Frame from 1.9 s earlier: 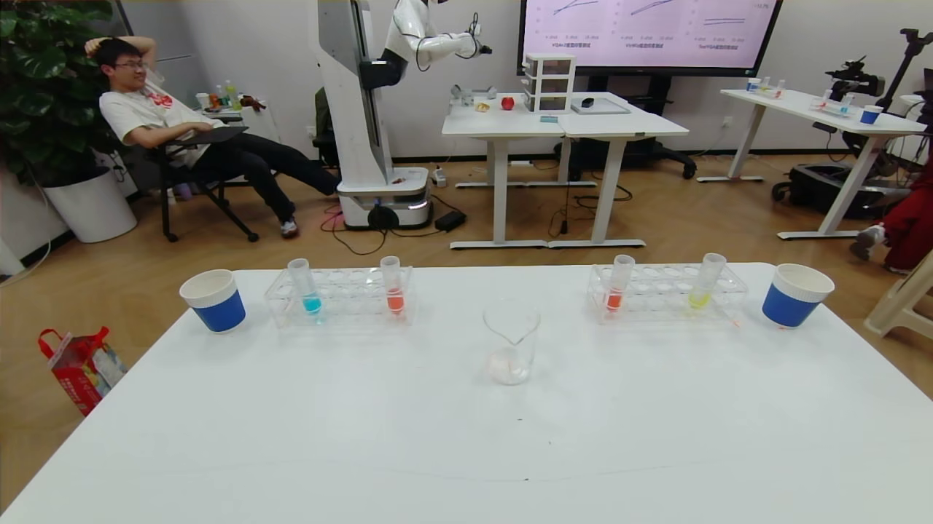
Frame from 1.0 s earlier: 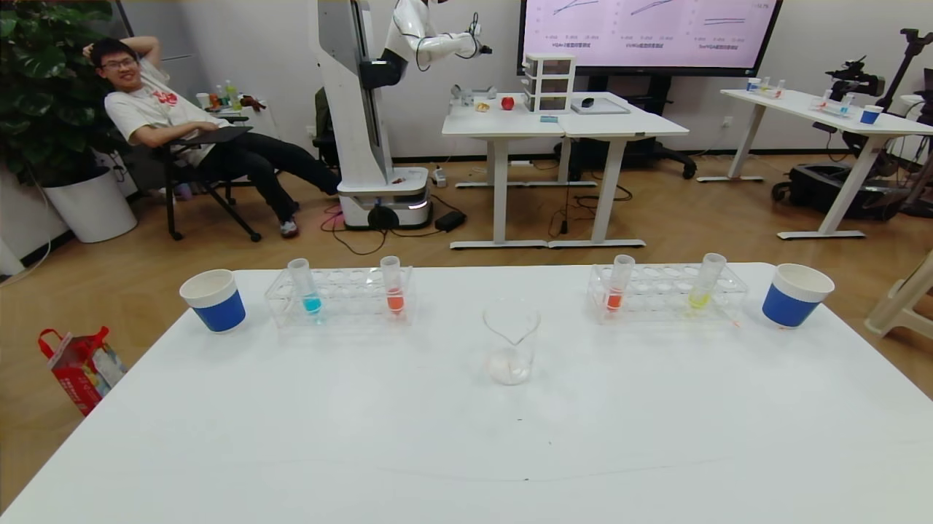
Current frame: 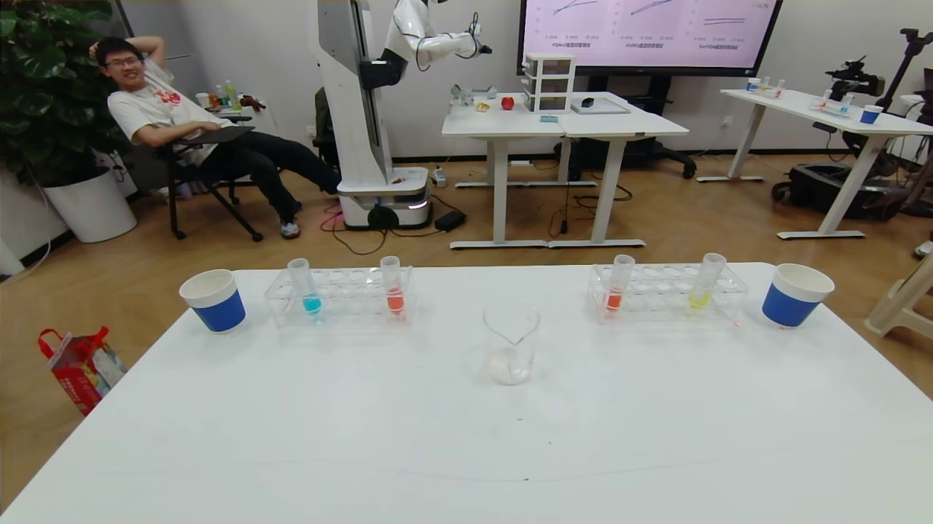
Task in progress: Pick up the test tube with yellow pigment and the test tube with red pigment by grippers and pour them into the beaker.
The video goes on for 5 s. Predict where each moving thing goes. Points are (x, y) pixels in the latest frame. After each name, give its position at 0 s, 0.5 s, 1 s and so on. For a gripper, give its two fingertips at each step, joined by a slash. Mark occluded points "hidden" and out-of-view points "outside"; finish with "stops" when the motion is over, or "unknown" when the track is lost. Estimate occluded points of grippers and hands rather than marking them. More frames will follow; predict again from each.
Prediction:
test tube with yellow pigment: (706, 284) (706, 284) (706, 284) (706, 284) (706, 284) (706, 284) (707, 284) (712, 268) (725, 230) (681, 197) (601, 209)
robot's right gripper: outside (832, 271)/(920, 272) (740, 260)/(810, 261) (709, 274)/(770, 275) (687, 269)/(742, 269) (674, 262)/(725, 260) (696, 255)/(706, 255) (697, 247)/(711, 246) (714, 206)/(729, 205) (678, 171)/(692, 167) (588, 181)/(601, 168)

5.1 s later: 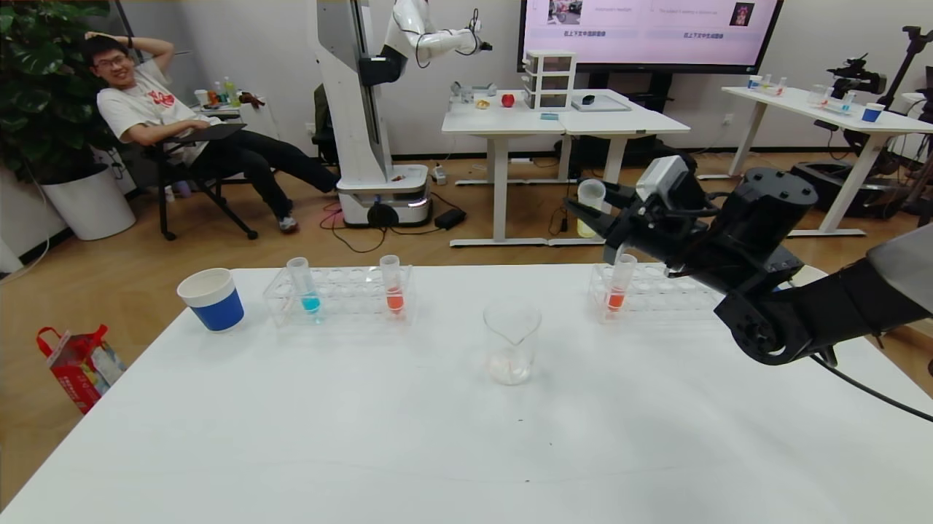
test tube with yellow pigment: (590, 211) (565, 234) (539, 256) (533, 253) (529, 256) (529, 258) (528, 260) (525, 259) (525, 256) (529, 244) (577, 191)
robot's right gripper: (577, 186)/(589, 173) (532, 231)/(540, 213) (517, 252)/(523, 233) (510, 254)/(515, 236) (506, 259)/(510, 242) (503, 266)/(506, 250) (505, 268)/(508, 253) (502, 268)/(503, 254) (502, 266)/(503, 254) (504, 247)/(508, 229) (558, 171)/(575, 159)

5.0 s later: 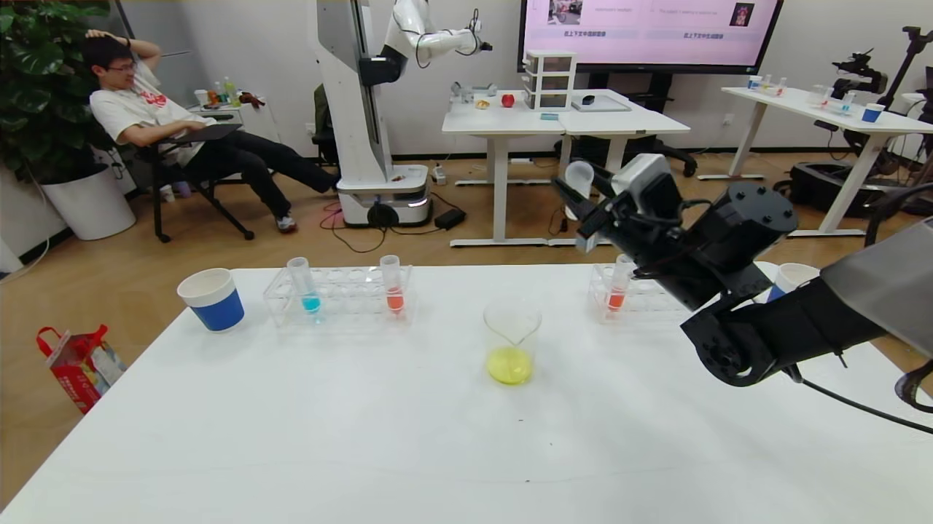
test tube with yellow pigment: (577, 191) (612, 243) (676, 218) (799, 226) (817, 241) (809, 258) (800, 275) (787, 286) stops
robot's right gripper: (558, 171)/(575, 159) (595, 211)/(611, 208) (666, 183)/(683, 182) (798, 193)/(817, 193) (822, 207)/(840, 207) (810, 221)/(827, 222) (785, 233)/(832, 235) (774, 228)/(835, 230) (720, 200)/(781, 198) (687, 170)/(756, 165) (909, 57)/outside

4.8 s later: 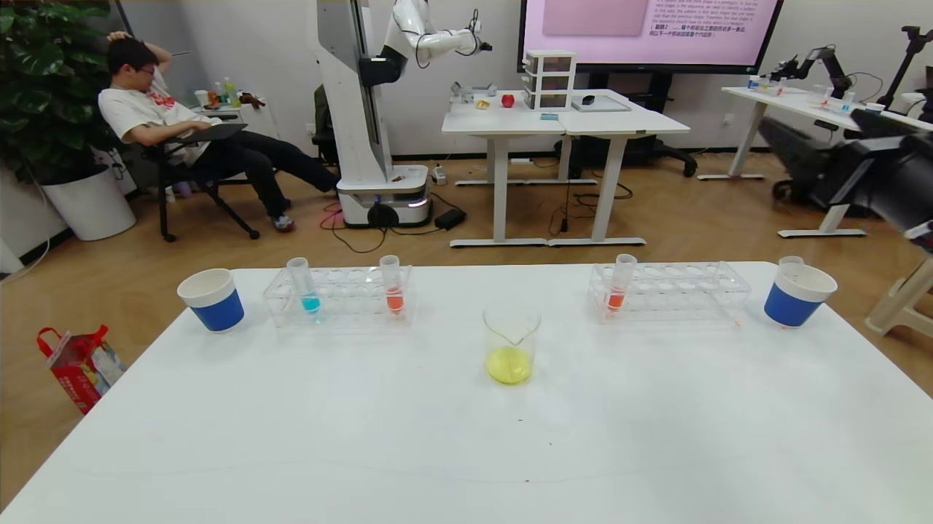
robot's left gripper: outside outside outside outside outside outside outside outside/(38, 424) (111, 268)/(208, 271) (236, 267)/(315, 267) (317, 281)/(385, 281)
robot's right gripper: (777, 110)/(863, 108) outside outside outside outside stops

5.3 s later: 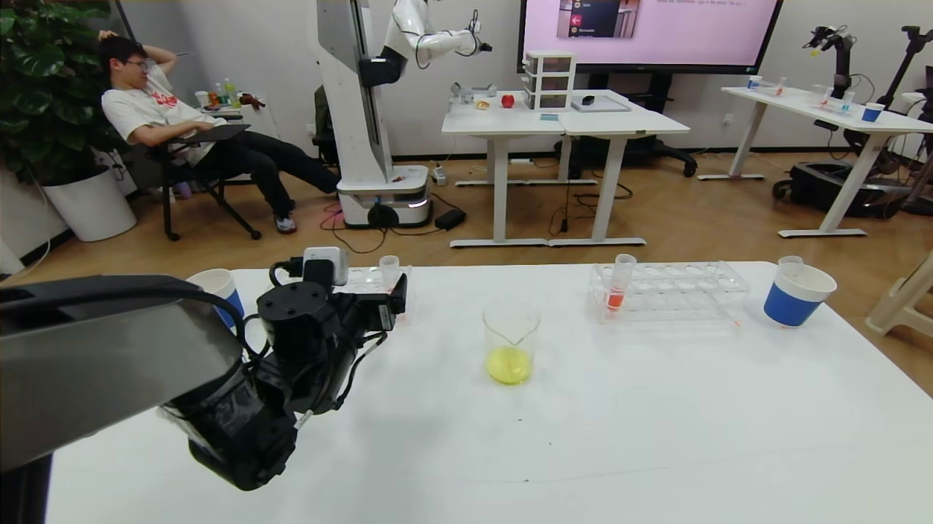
test tube with red pigment: (392, 287) (392, 287) (392, 287) (392, 285) (392, 278) (388, 246) (421, 233) (453, 233) (473, 243) (493, 253) (497, 259)
robot's left gripper: (340, 281)/(404, 280) (366, 267)/(424, 266) (370, 263)/(427, 263) (393, 263)/(403, 262) (390, 254)/(406, 254) (381, 217)/(398, 217) (410, 202)/(427, 205) (477, 219)/(493, 230) (514, 234)/(526, 252) (528, 239)/(535, 260) (529, 253)/(532, 272)

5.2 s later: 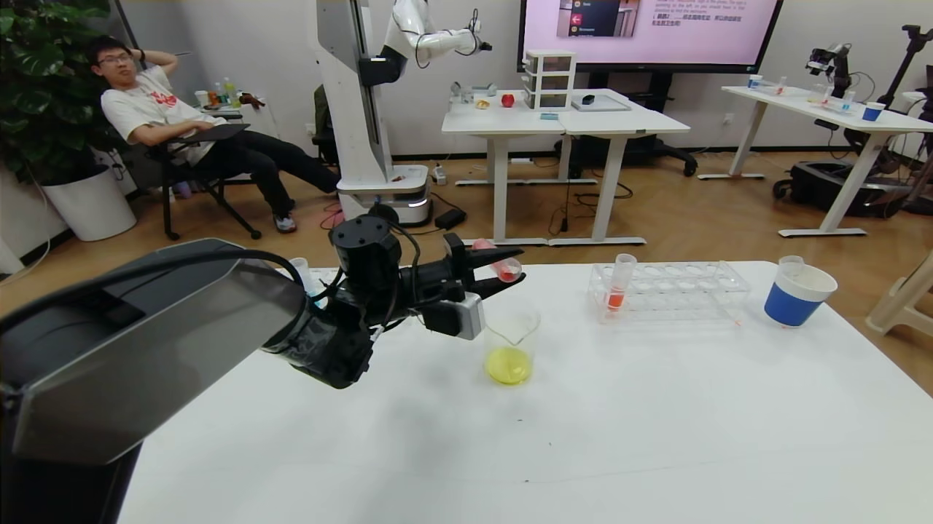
test tube with red pigment: (496, 261) (493, 268) (486, 269) (486, 265) (489, 260) (479, 247) (449, 236) (412, 233) (300, 218) (191, 204) (185, 224)
robot's left gripper: (529, 256)/(531, 275) (524, 266)/(525, 284) (516, 271)/(516, 287) (516, 269)/(514, 284) (523, 266)/(519, 280) (511, 248)/(510, 266) (448, 188)/(464, 199) (402, 204)/(420, 204) (300, 170)/(319, 168) (179, 174)/(199, 171) (174, 204)/(193, 200)

